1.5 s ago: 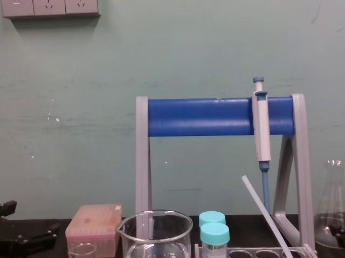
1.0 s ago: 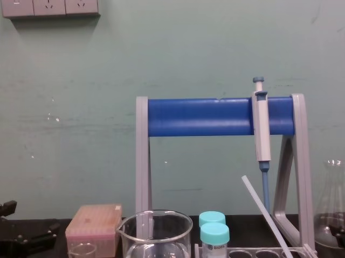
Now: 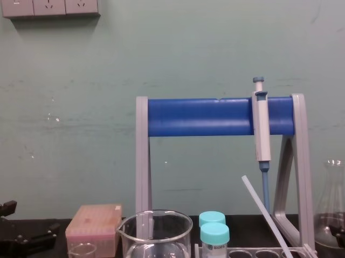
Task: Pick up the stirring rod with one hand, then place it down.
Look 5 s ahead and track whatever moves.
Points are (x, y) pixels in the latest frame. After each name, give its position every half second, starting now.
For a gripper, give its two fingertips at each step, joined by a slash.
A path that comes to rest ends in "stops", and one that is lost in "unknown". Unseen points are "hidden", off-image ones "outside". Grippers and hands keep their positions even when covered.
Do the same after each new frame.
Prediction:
white plastic stirring rod: (278, 237) (278, 237) (278, 237) (278, 237) (278, 237) (278, 237) (278, 237) (278, 237) (278, 237) (282, 236) (283, 223)
right black gripper: (332, 230)/(344, 216) (326, 220)/(344, 205) (321, 210)/(344, 194) (310, 203)/(339, 185) (278, 205)/(307, 184) (251, 207)/(280, 187) (249, 213)/(276, 203) (251, 214)/(276, 207) (252, 214)/(275, 208) (259, 212)/(272, 209) (263, 198)/(271, 196)

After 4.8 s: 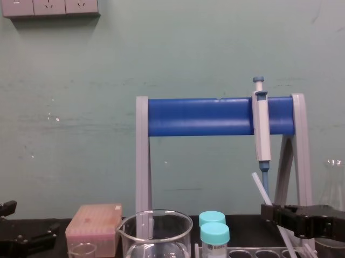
white plastic stirring rod: (284, 236) (281, 204) (278, 171) (275, 139) (292, 160) (293, 161) (293, 163) stops
right black gripper: (264, 212)/(271, 210) (262, 177)/(270, 175) (261, 142)/(269, 141) (259, 108)/(267, 107) (275, 130)/(284, 128) (276, 132)/(285, 130) (277, 134)/(285, 132) stops

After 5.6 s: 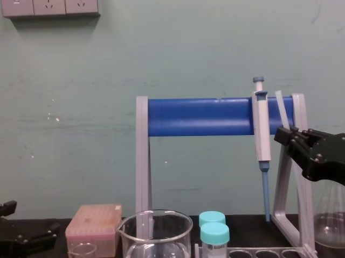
white plastic stirring rod: (294, 164) (294, 163) (293, 162) (287, 173) (281, 184) (286, 193) (285, 215) (285, 228) (285, 228) (279, 237) (278, 237)
right black gripper: (277, 135)/(286, 133) (277, 134)/(286, 132) (275, 133)/(284, 131) (269, 143)/(278, 141) (263, 153)/(272, 151) (268, 164)/(277, 162) (267, 187)/(275, 185) (266, 200)/(274, 198) (266, 200)/(274, 198) (257, 200)/(272, 192) (268, 177)/(292, 168)

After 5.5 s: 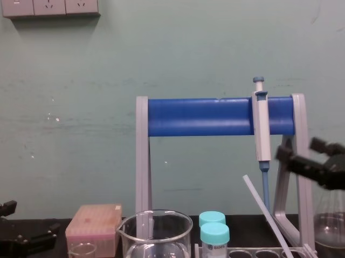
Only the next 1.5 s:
right black gripper: (279, 153)/(313, 144) (297, 168)/(324, 158) (314, 182)/(336, 172) (329, 193)/(344, 183)

